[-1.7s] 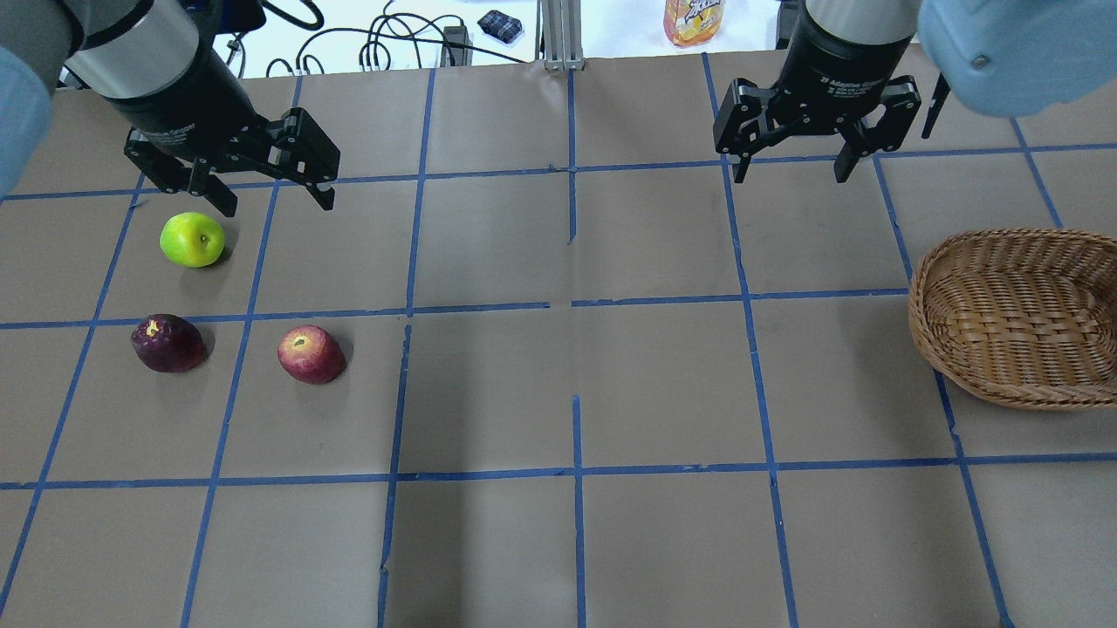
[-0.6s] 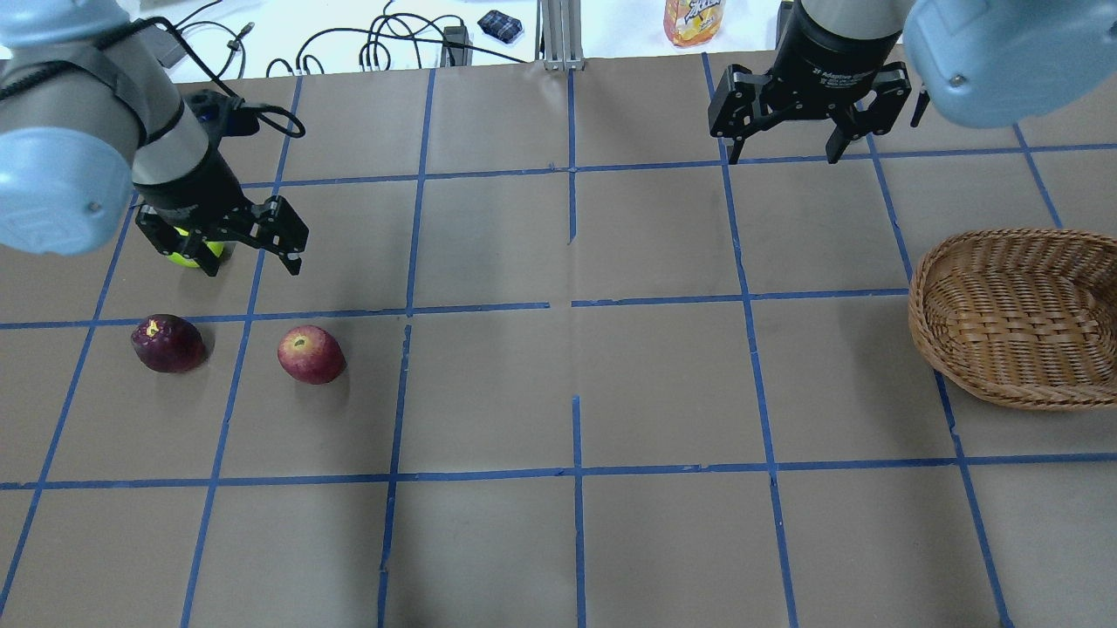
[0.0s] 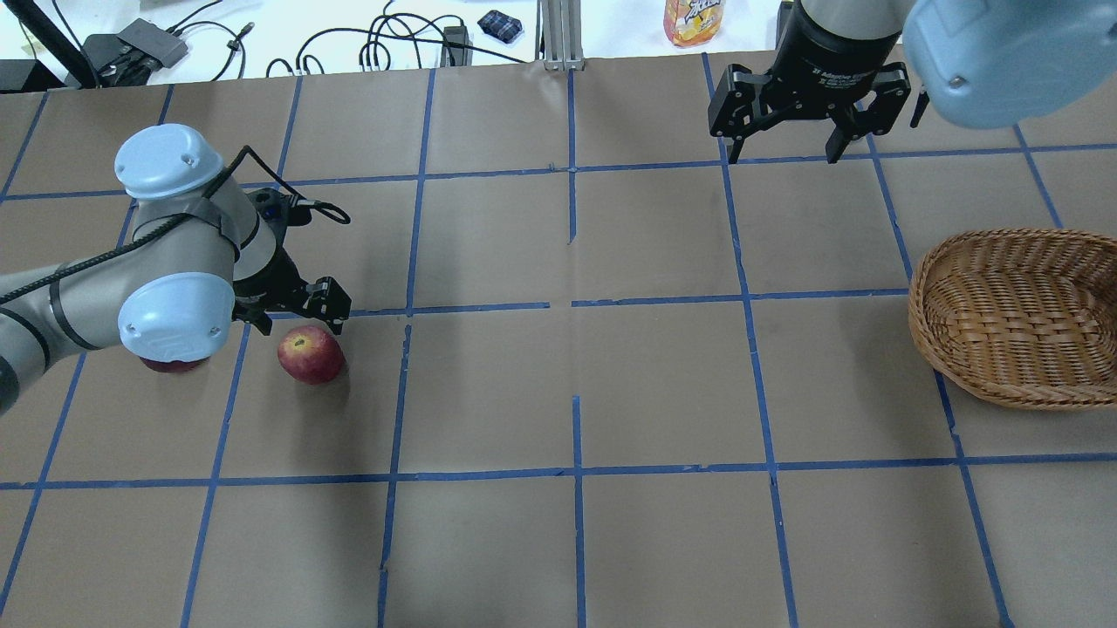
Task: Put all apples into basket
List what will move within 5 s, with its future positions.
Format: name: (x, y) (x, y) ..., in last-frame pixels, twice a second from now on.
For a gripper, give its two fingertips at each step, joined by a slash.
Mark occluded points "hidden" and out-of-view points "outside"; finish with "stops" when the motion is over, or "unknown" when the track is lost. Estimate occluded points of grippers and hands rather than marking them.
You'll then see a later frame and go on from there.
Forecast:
red apple: (311, 354) (316, 358) (321, 361) (310, 359) (309, 356) (396, 329) (507, 310) (566, 303) (572, 297) (577, 292) (579, 290)
robot's left gripper: (272, 327)/(337, 327) (289, 353)/(351, 353) (293, 357)/(353, 357) (276, 358)/(337, 356) (285, 358)/(339, 355) (355, 330)/(405, 324) (508, 309)/(559, 299) (549, 307)/(598, 296) (537, 281)/(596, 269) (389, 246)/(452, 242) (183, 261)/(248, 268)
robot's right gripper: (734, 156)/(825, 156) (734, 156)/(825, 156) (734, 156)/(825, 156) (734, 156)/(825, 156) (734, 155)/(825, 156) (734, 155)/(825, 156) (734, 156)/(825, 156) (734, 158)/(824, 159) (729, 167)/(818, 168) (653, 184)/(733, 189) (568, 250)/(634, 256)

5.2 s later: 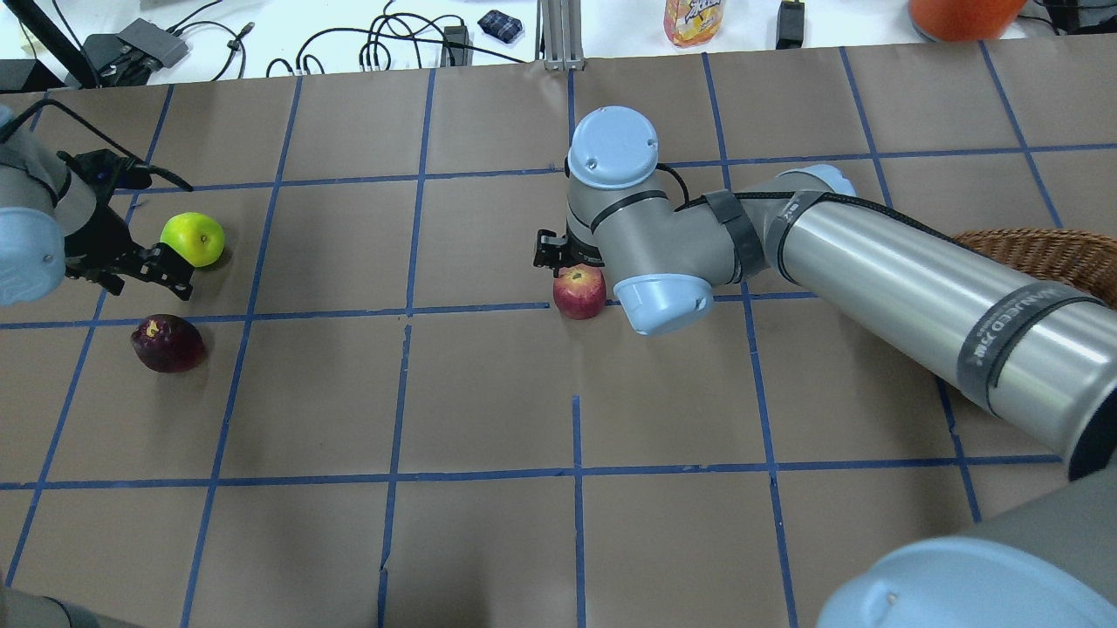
red apple: (579, 290) (579, 291) (677, 273) (791, 252) (904, 233) (1035, 269) (1089, 286) (1093, 290) (1096, 290) (1096, 290) hidden
dark purple apple: (168, 342) (168, 342) (195, 317) (227, 289) (263, 261) (424, 253) (531, 264) (570, 279) stops
robot's left gripper: (125, 290)/(188, 294) (123, 322)/(182, 326) (143, 346)/(198, 348) (147, 328)/(195, 333) (242, 260)/(291, 269) (391, 242)/(442, 246) (518, 270)/(569, 268) (552, 285)/(602, 281) (542, 283)/(601, 277) (477, 259)/(538, 246) (315, 237)/(377, 225)
robot's right gripper: (560, 270)/(623, 275) (555, 280)/(615, 284) (560, 275)/(609, 277) (648, 207)/(701, 210) (876, 226)/(936, 223) (1025, 264)/(1081, 259) (1082, 280)/outside (1083, 283)/outside (1004, 255)/(1073, 252) (835, 234)/(906, 240) (697, 240)/(767, 253)

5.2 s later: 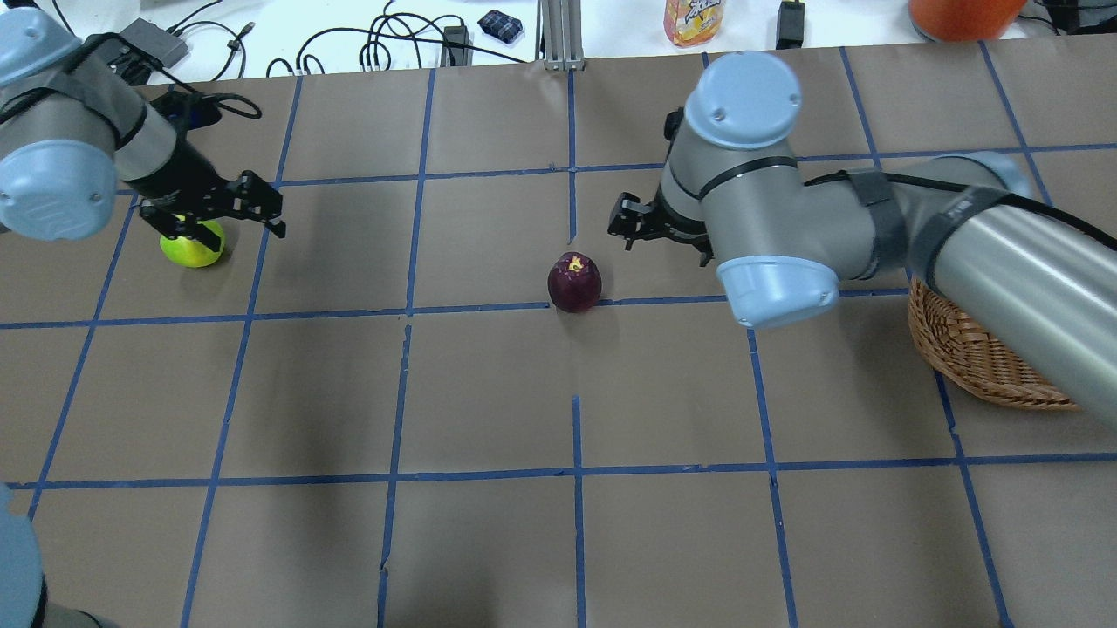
dark purple apple: (574, 283) (574, 283) (575, 286) (628, 256) (713, 241) (867, 259) (1020, 277) (1045, 291) stops
green apple: (192, 239) (192, 239) (192, 239) (192, 239) (212, 235) (278, 222) (344, 209) (494, 221) (554, 261) (568, 274) (570, 279)
robot's left gripper: (226, 245)/(286, 232) (137, 228)/(197, 231) (120, 225)/(176, 230) (141, 234)/(191, 236) (163, 244)/(208, 243) (176, 233)/(212, 233) (285, 210)/(327, 205) (473, 225)/(519, 213) (539, 268)/(585, 257) (530, 275)/(590, 260) (424, 219)/(490, 204)
robot's right gripper: (635, 242)/(703, 258) (553, 251)/(617, 264) (545, 272)/(603, 282) (555, 271)/(605, 277) (698, 219)/(755, 219) (934, 231)/(992, 218) (1028, 274)/(1083, 262) (1026, 286)/(1090, 273) (974, 269)/(1042, 262) (812, 255)/(883, 259) (673, 263)/(740, 274)

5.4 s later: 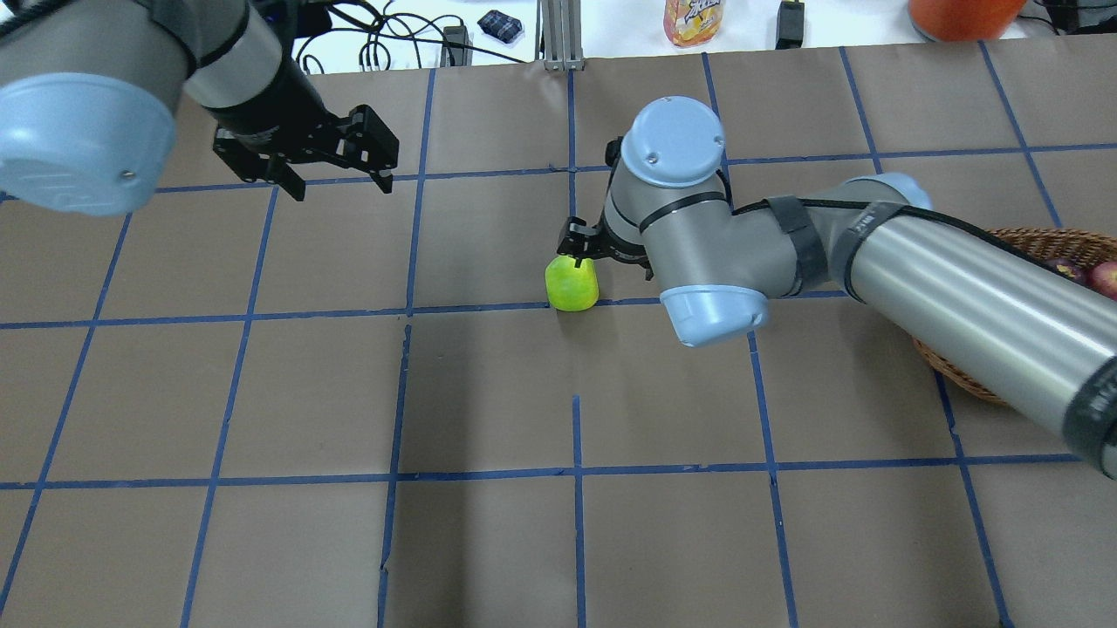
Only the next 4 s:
green apple: (572, 283) (572, 283) (572, 284) (688, 239) (862, 222) (961, 267) (994, 305) (977, 300) (977, 286)
robot's left gripper: (312, 196)/(391, 188) (245, 202)/(335, 199) (230, 196)/(322, 194) (232, 193)/(324, 189) (228, 174)/(321, 169) (230, 162)/(322, 158) stops
robot's right gripper: (585, 261)/(649, 273) (543, 267)/(605, 274) (545, 274)/(600, 278) (617, 241)/(668, 241) (826, 214)/(883, 208) (960, 270)/(1013, 260) (983, 265)/(1054, 253) (978, 194)/(1066, 194) (851, 160)/(950, 169)

